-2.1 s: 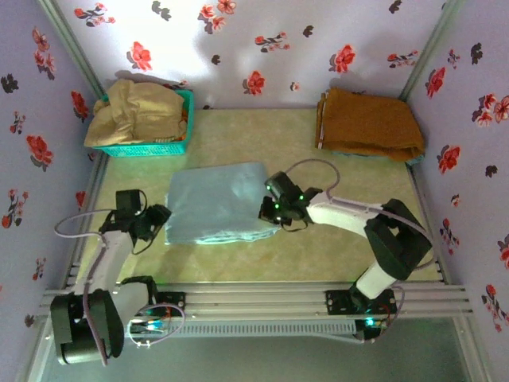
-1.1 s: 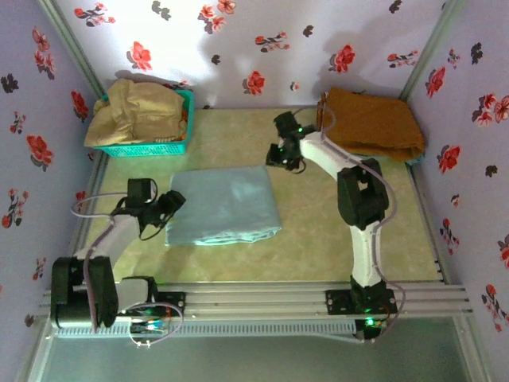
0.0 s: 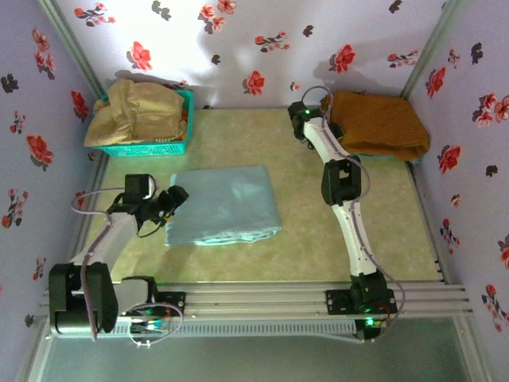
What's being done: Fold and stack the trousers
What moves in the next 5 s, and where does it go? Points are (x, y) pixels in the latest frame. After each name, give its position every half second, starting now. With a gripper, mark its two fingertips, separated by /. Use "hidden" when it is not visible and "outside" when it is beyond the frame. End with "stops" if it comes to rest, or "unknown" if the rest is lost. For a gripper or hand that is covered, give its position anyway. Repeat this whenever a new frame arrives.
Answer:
light blue folded trousers: (222, 206) (222, 206) (222, 206) (222, 206) (222, 206) (221, 205) (221, 204) (222, 189) (253, 145) (308, 122) (325, 131)
brown folded trousers stack: (373, 126) (372, 128) (323, 142) stops
robot's left gripper: (173, 212)/(186, 197) (173, 207)/(185, 193) (168, 209)/(180, 195) (158, 227)/(174, 209) (165, 228)/(178, 217) (174, 219)/(174, 218) (172, 214)/(172, 213) (170, 198)/(171, 197) (194, 142)/(195, 142) (268, 114)/(269, 114) (276, 141)/(280, 139)
robot's right gripper: (330, 144)/(341, 138) (330, 144)/(332, 143) (282, 164)/(285, 163) (261, 165)/(280, 162) (261, 213)/(279, 215) (262, 215)/(271, 217) (265, 206)/(267, 207) (267, 193)/(268, 194) (300, 142)/(302, 142) (363, 122)/(364, 123) (362, 141)/(368, 145)

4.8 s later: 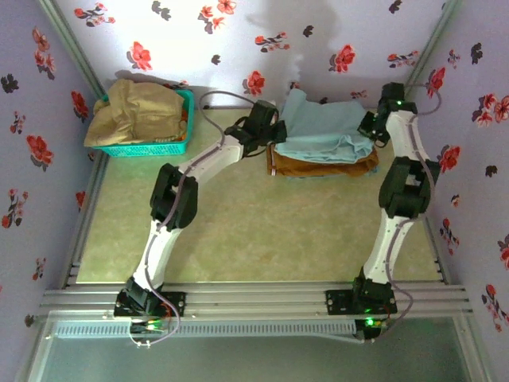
light blue folded trousers: (326, 131) (324, 132) (323, 133) (321, 133) (321, 132) (321, 132) (322, 131) (347, 118) (358, 112) stops
brown folded trousers stack: (321, 144) (321, 144) (321, 145) (321, 145) (321, 145) (321, 145) (321, 145) (344, 131) (355, 125) stops
robot's left gripper: (281, 131)/(282, 131) (259, 147)/(274, 141) (280, 100)/(285, 99) (291, 123)/(298, 121) (269, 117)/(276, 113) (227, 136)/(240, 129) (164, 201)/(182, 189) (158, 210)/(178, 196) (157, 205)/(178, 192) (123, 196)/(153, 181) (133, 205)/(161, 199)
robot's right gripper: (367, 135)/(368, 135) (368, 139)/(380, 147) (346, 130)/(346, 130) (338, 155)/(338, 156) (339, 157)/(339, 158) (319, 151)/(333, 158) (266, 176)/(284, 179) (295, 157)/(309, 165) (308, 149)/(322, 157) (297, 148)/(325, 154) (337, 188)/(366, 190)

